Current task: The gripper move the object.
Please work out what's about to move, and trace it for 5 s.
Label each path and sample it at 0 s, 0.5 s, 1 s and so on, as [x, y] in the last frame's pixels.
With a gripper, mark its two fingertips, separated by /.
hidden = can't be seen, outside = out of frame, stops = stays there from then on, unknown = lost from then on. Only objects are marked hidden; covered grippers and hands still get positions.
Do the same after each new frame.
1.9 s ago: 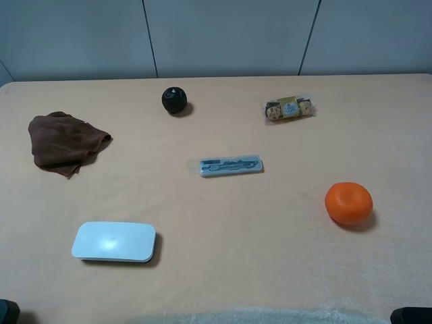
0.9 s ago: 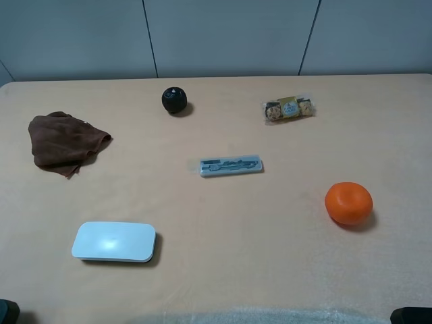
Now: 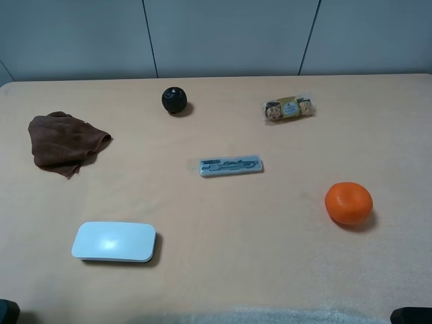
black robot gripper: outside outside [20, 228]/[5, 186] [53, 234]/[48, 184] [92, 242]/[98, 185] [107, 256]/[112, 203] [114, 261]/[117, 210] [120, 267]/[123, 217] [125, 270]/[127, 220] [127, 268]/[129, 224] [125, 262]/[127, 225]

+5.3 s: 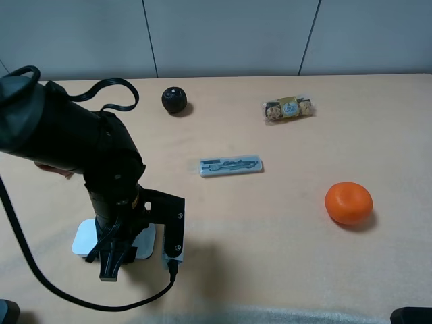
white rounded rectangular case: [113, 239] [113, 237] [105, 228] [121, 216] [144, 203] [183, 184] [230, 166] [281, 150] [299, 154] [312, 160] [322, 165]
black robot gripper: [125, 261]/[127, 224] [124, 259]/[126, 222] [116, 252]/[118, 213] [137, 236]/[132, 199] [163, 220]/[152, 185] [204, 200]/[190, 167] [253, 179]/[235, 149] [303, 161]/[281, 133] [320, 163]/[298, 137] [333, 168]/[311, 142] [343, 171]/[319, 146]

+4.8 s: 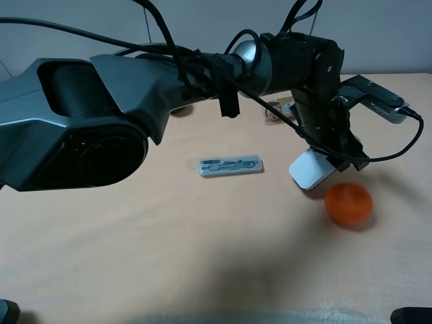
black robot gripper: [342, 171]/[320, 146] [344, 173]/[317, 146] [346, 174]/[313, 145] [347, 172]/[312, 141] [347, 157]/[309, 125] [349, 141]/[309, 108] [346, 117]/[301, 82] [314, 94]/[264, 53] [202, 108]/[162, 49] [95, 122]/[64, 45] outside

